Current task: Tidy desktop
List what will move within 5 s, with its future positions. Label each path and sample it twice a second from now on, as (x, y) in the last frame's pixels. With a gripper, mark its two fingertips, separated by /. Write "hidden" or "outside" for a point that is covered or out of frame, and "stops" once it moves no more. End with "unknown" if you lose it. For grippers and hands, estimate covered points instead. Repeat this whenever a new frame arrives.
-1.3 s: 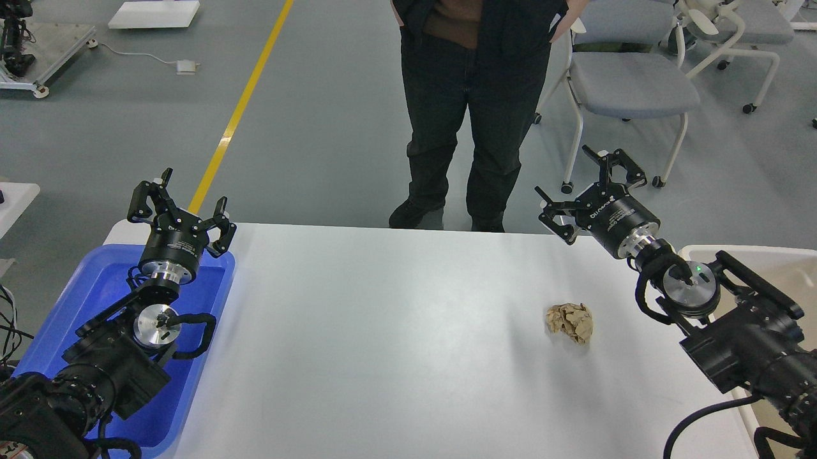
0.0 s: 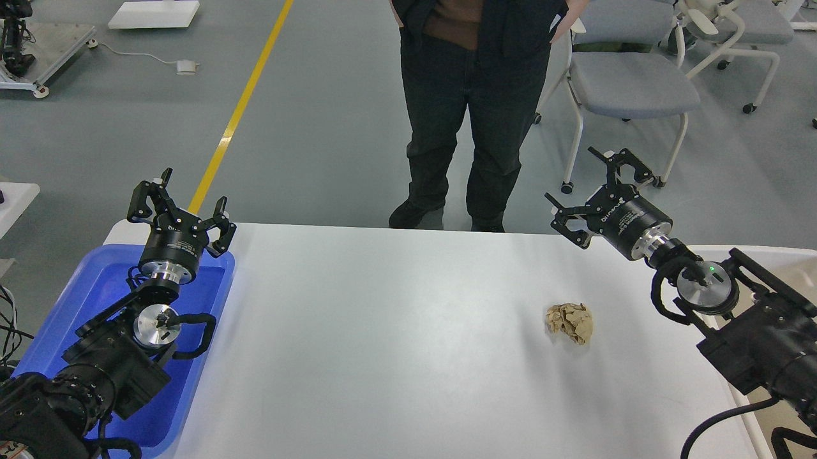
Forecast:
crumpled brown paper ball: (569, 321) (569, 321) (569, 321) (569, 321) (569, 321) (569, 321) (569, 321) (569, 321) (569, 321) (561, 320) (552, 301)
robot's right gripper: (592, 150)/(552, 189) (588, 163)/(563, 211) (561, 206)/(572, 250) (556, 234)/(583, 263) (553, 263)/(588, 276) (547, 285)/(585, 289) (548, 283)/(588, 286) (549, 288)/(589, 289) (543, 297)/(582, 297) (546, 303)/(560, 303) (554, 293)/(554, 293)

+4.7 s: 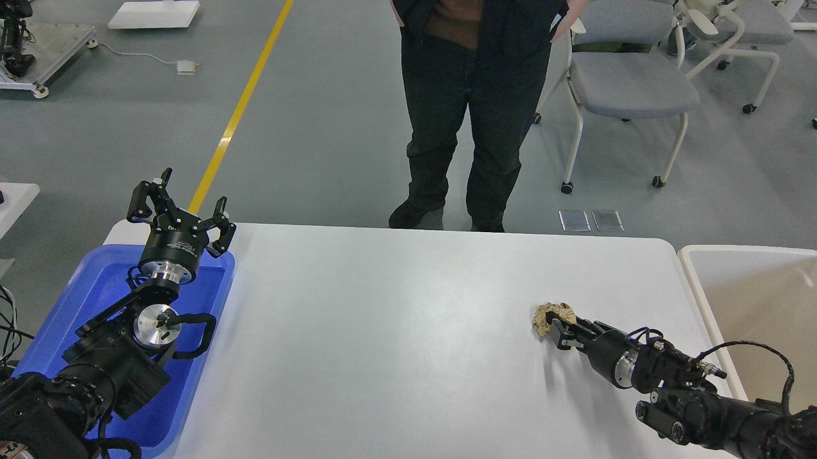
crumpled brown paper ball: (555, 320) (550, 289) (592, 242) (696, 176) (767, 226) (788, 277) (787, 307) (787, 322) (733, 365) hidden hidden
robot's right gripper: (552, 305)/(552, 305) (553, 276)/(553, 276) (616, 208)/(616, 208) (714, 158)/(714, 158) (801, 227)/(801, 227) (805, 294)/(805, 294) (808, 320)/(808, 320) outside/(804, 354) outside/(796, 350) (776, 227)/(740, 267) (690, 142)/(648, 181)

